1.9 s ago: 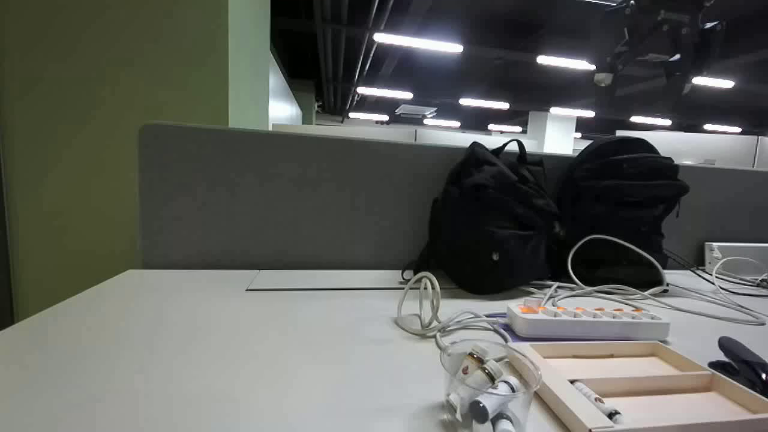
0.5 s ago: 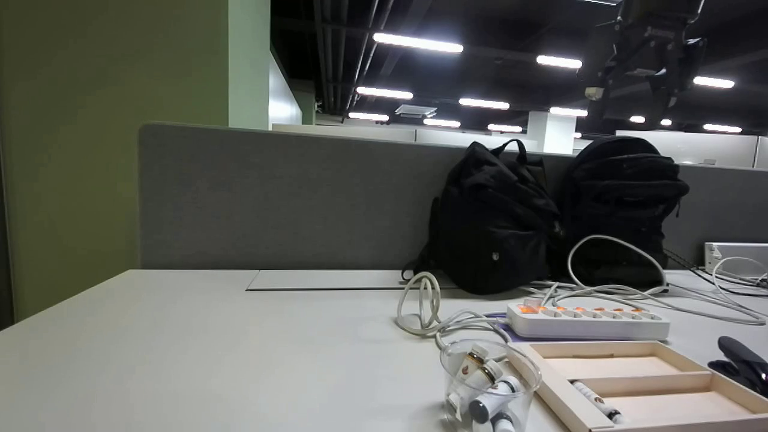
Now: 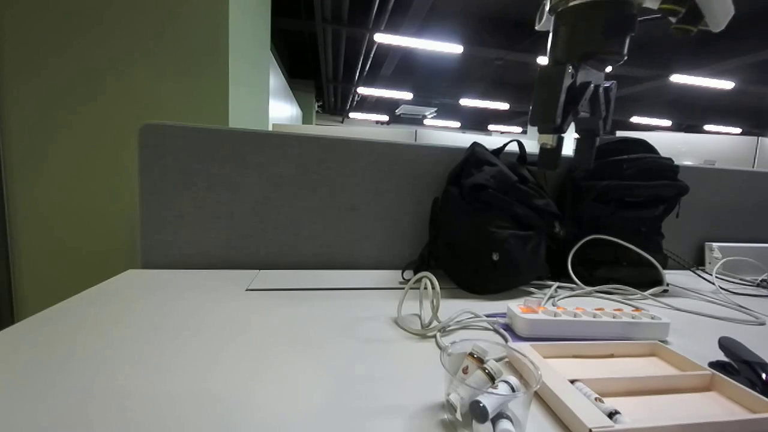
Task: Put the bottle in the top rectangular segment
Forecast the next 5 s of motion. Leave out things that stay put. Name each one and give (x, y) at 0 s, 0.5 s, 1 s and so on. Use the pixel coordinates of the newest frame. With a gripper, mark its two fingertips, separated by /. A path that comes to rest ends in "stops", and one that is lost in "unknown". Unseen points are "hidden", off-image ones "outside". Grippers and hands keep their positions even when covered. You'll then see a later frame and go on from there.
small white bottle with amber neck: (476, 383) (476, 383) (476, 383) (476, 383) (476, 383) (475, 383) (472, 383) (469, 380) (465, 378) (460, 375) (452, 371)
clear plastic cup: (490, 391) (490, 391) (490, 391) (490, 391) (490, 391) (489, 392) (488, 392) (484, 390) (479, 388) (473, 386) (461, 383)
small white bottle with orange logo: (468, 371) (468, 371) (468, 371) (468, 371) (468, 371) (466, 370) (461, 368) (456, 365) (451, 362) (446, 359) (443, 358)
small white bottle with dark base: (494, 400) (494, 400) (494, 400) (494, 400) (494, 400) (494, 400) (492, 401) (485, 399) (478, 397) (469, 395) (459, 390)
small bottle with white cap: (500, 421) (500, 421) (500, 421) (500, 421) (500, 421) (500, 421) (500, 421) (493, 418) (486, 416) (476, 413) (462, 409)
gripper: (579, 167)/(549, 169) (554, 199)/(536, 209) (545, 209)/(537, 221) (505, 263)/(519, 295) (495, 328)/(508, 351) (494, 355)/(510, 385) (480, 366)/(489, 387) (472, 351)/(487, 395) (471, 357)/(484, 399) (473, 377)/(480, 406) (466, 370)/(467, 397)

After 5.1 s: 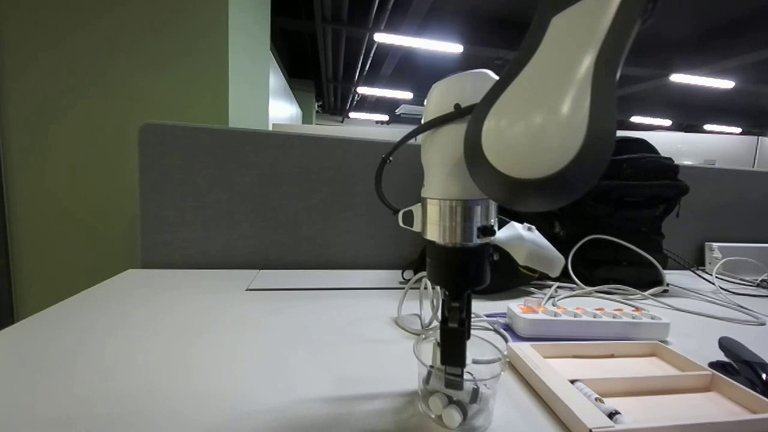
small white bottle with amber neck: (450, 370) (446, 365) (446, 365) (446, 365) (445, 365) (440, 353) (436, 316) (478, 317) (521, 318) (562, 319) (578, 322)
gripper: (457, 361)/(455, 385) (444, 317)/(436, 334) (470, 322)/(457, 344) (469, 342)/(463, 353) (463, 355)/(455, 370) (460, 361)/(455, 369) (456, 308)/(450, 312) (507, 237)/(502, 238) (561, 259)/(558, 262) (582, 310)/(579, 318) (599, 310)/(595, 319)

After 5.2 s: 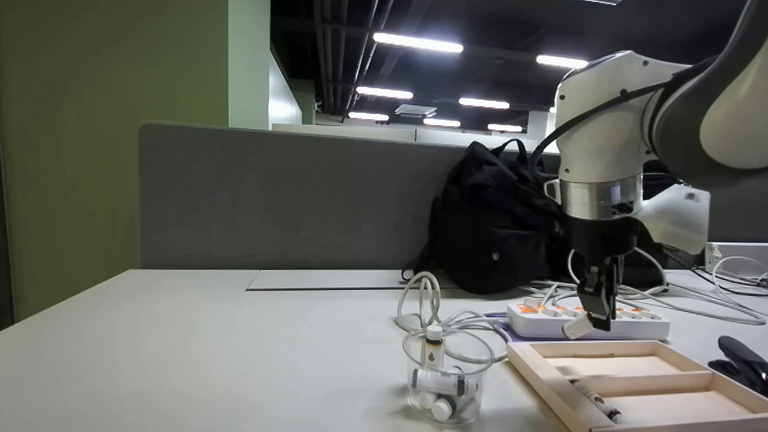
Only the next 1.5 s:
small white bottle with amber neck: (584, 323) (595, 331) (598, 337) (609, 355)
gripper: (605, 316)/(601, 326) (616, 325)/(612, 335) (616, 330)/(612, 341) (625, 342)/(618, 363)

